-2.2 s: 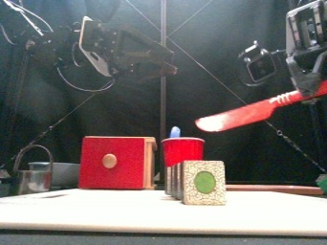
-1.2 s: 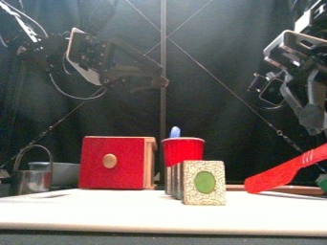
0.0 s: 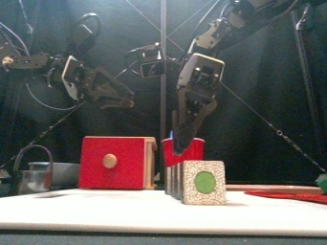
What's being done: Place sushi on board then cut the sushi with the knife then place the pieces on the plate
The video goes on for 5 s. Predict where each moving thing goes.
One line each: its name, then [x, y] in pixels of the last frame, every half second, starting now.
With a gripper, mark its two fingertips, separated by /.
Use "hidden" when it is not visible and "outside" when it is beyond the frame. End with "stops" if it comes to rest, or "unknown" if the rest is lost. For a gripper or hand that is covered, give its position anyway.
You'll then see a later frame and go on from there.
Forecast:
sushi piece with red centre: [180, 181] [201, 173] [222, 166] [244, 159] [239, 168] [234, 176] [232, 180] stops
sushi piece with green centre: [188, 181] [188, 181] [188, 181] [188, 181] [188, 181] [188, 181] [188, 181] [188, 181] [188, 181] hidden [236, 173]
robot's left gripper: [126, 96]/[124, 89] [119, 101]/[117, 95] [116, 105]/[115, 99] [116, 106]/[114, 100] [116, 102]/[112, 96] [119, 98]/[115, 91] [119, 97]/[114, 91] [120, 98]/[117, 91] [116, 106]/[117, 97] [115, 107]/[116, 99] [115, 107]/[115, 99]
robot's right gripper: [181, 133]/[176, 142] [176, 149]/[174, 156] [175, 158]/[174, 162] [235, 141]/[237, 148] [227, 155]/[240, 159] [219, 163]/[239, 168] [218, 140]/[243, 147] [198, 118]/[203, 132] [184, 142]/[182, 153] [183, 157]/[182, 162] [251, 143]/[257, 147]

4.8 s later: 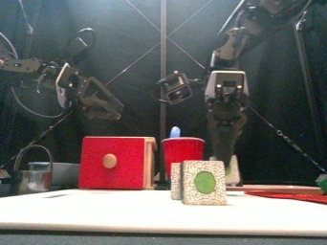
sushi piece with green centre: [225, 170] [253, 177] stops
sushi piece with red centre: [190, 181] [190, 181] [190, 181] [190, 181] [191, 181] [192, 181] [226, 174] [278, 167] [274, 179] stops
robot's right gripper: [219, 150]/[219, 155] [253, 162]/[265, 164] [239, 163]/[257, 165] [200, 109]/[211, 128] [178, 126]/[188, 143] [181, 151]/[189, 162] [209, 138]/[214, 145] [264, 158]/[275, 158] [260, 173]/[278, 174] [249, 143]/[269, 148] [184, 95]/[193, 121]

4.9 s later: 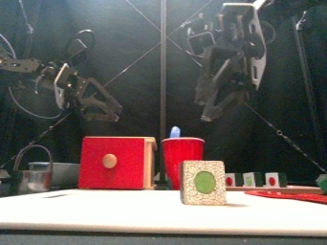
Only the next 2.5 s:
sushi piece with green centre: [203, 183] [203, 183] [219, 175] [283, 152] [297, 173] [298, 180]
robot's left gripper: [113, 109]/[114, 100] [115, 106]/[117, 97] [115, 107]/[117, 97] [115, 101]/[116, 91] [107, 95]/[107, 85] [105, 96]/[105, 85]
robot's right gripper: [191, 90]/[200, 114] [187, 119]/[194, 142] [198, 158]/[202, 163] [291, 148]/[301, 149] [283, 166]/[303, 171] [277, 168]/[301, 172]

